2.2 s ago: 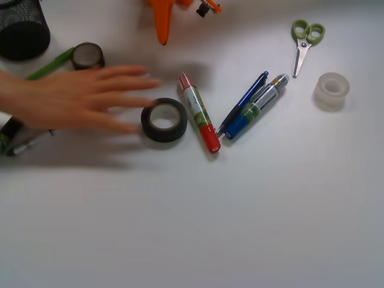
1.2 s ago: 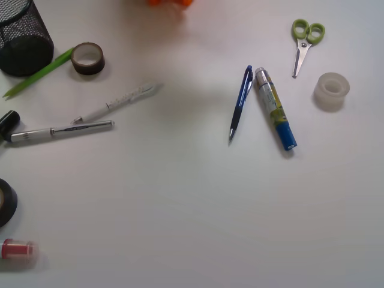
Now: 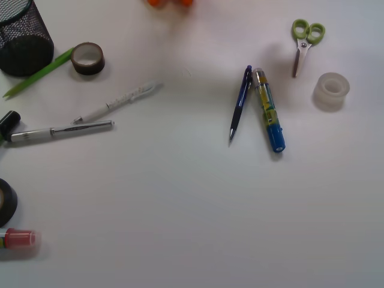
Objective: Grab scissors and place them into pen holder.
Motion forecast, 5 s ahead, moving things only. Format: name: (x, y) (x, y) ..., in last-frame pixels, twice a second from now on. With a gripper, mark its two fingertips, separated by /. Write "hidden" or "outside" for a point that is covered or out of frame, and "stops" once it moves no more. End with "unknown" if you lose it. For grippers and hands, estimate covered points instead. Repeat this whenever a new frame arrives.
green-handled scissors: (305, 41) (305, 41) (305, 41) (305, 41) (305, 41) (306, 41) (306, 41) (320, 43) (341, 47) (361, 51) (283, 36)
black marker: (0, 131) (0, 122) (0, 124) (0, 122) stops
orange gripper: outside (292, 10)/(323, 11) (307, 17)/(325, 16) (304, 25)/(324, 23) (307, 28)/(326, 25) (312, 31)/(331, 28) (317, 36)/(336, 31) (336, 37)/(343, 33) (353, 37)/(358, 34) (370, 37)/(374, 34) (380, 37)/(383, 34)

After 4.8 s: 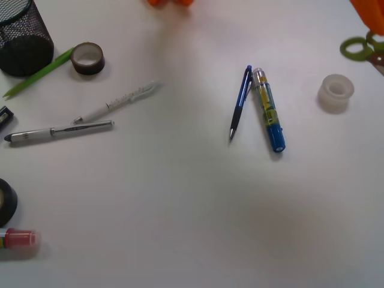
green-handled scissors: (373, 54) (148, 9) (64, 4) (15, 10) hidden (2, 1) (11, 11) (26, 28) (31, 34) stops
black mesh pen holder: (20, 34) (20, 34) (20, 34) (20, 34) (20, 34) (21, 34) (22, 31) (23, 27) stops
orange gripper: (380, 37)/(383, 34) outside outside (22, 13)/(31, 15) outside (11, 4)/(17, 5) (13, 7)/(21, 9) outside outside outside outside

